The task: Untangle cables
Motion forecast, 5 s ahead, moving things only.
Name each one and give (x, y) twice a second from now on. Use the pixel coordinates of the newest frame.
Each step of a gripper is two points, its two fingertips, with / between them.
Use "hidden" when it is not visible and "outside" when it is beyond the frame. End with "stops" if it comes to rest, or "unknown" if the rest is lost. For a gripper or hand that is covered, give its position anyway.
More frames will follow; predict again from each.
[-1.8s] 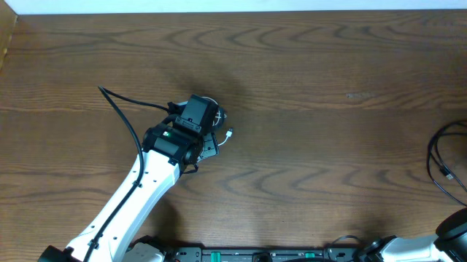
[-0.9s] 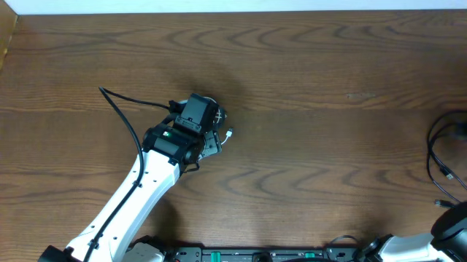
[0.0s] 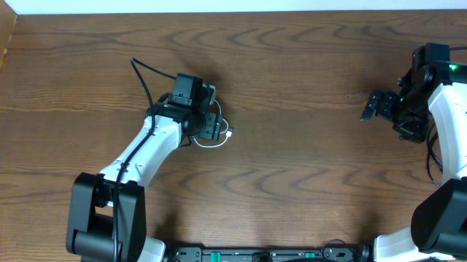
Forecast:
white USB cable: (212, 124) (217, 137) (217, 138) (218, 138) (220, 138) (217, 135) (263, 130) (274, 128) (290, 131) (287, 128) (279, 123)
robot's left gripper: (195, 123)/(218, 128) (217, 147)/(231, 147) (233, 147)/(246, 142) (210, 138)/(228, 131) (203, 144)/(219, 131) (219, 118)/(220, 117) (264, 108)/(265, 108) (281, 114)/(282, 114) (284, 123)/(285, 124) (212, 105)/(213, 105) (228, 112)/(229, 112)
robot's right gripper: (363, 117)/(398, 135) (363, 116)/(398, 134) (361, 121)/(396, 139) (362, 120)/(396, 138) (361, 120)/(396, 138) (361, 121)/(396, 139) (312, 113)/(336, 118) (254, 128)/(272, 120) (274, 125)/(305, 123) (346, 116)/(381, 126) (345, 116)/(379, 128)

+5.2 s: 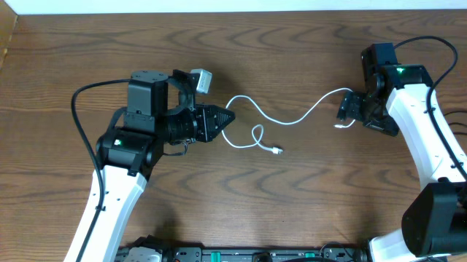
white USB cable: (279, 120) (277, 124) (276, 127) (266, 134) (269, 142) (279, 148) (286, 154) (296, 159) (369, 124) (430, 100) (440, 113)
robot's left gripper: (233, 115)/(234, 115) (194, 128)/(195, 127) (184, 124)/(185, 123) (238, 120)/(240, 120) (278, 128)/(279, 128) (291, 133)/(292, 134) (290, 133)/(291, 133) (281, 132)/(290, 138) (244, 139)/(260, 144) stops
robot's right gripper: (346, 117)/(380, 129) (389, 130)/(424, 147) (394, 129)/(430, 151) (323, 128)/(349, 130) (307, 132)/(329, 126) (284, 135)/(295, 117) (281, 124)/(282, 111) (289, 121)/(289, 121) (377, 106)/(377, 106) outside outside

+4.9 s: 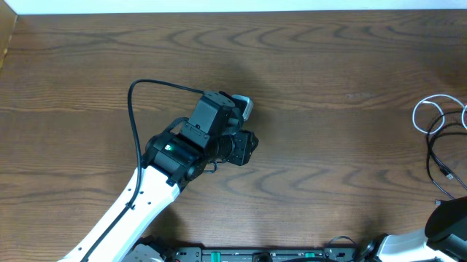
robot's left gripper: (242, 138)/(258, 143) (242, 138)/(258, 143) (242, 138)/(258, 143) (242, 138)/(258, 143) (223, 115)/(240, 118) (163, 144)/(183, 135) (159, 169)/(180, 160) (141, 161)/(178, 155) (134, 172)/(174, 169) stops
robot's right gripper: outside outside outside outside (379, 54)/(407, 70) (348, 100)/(389, 100) (344, 142)/(383, 144) (352, 146)/(394, 148) (368, 171)/(415, 172) (366, 181)/(412, 182) (368, 173)/(415, 174)

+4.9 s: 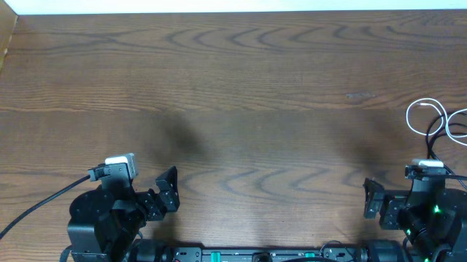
robot's left gripper: (134, 172)/(174, 169) (134, 173)/(175, 169) (134, 173)/(175, 169) (134, 173)/(175, 169) (134, 173)/(175, 169) (134, 172)/(175, 169) (134, 175)/(174, 172) (141, 174)/(178, 173) (146, 155)/(181, 156) (144, 147)/(182, 151) (142, 147)/(181, 151)
robot's right gripper: (367, 180)/(414, 181) (355, 144)/(400, 139) (362, 137)/(408, 135) (351, 145)/(392, 144) stops

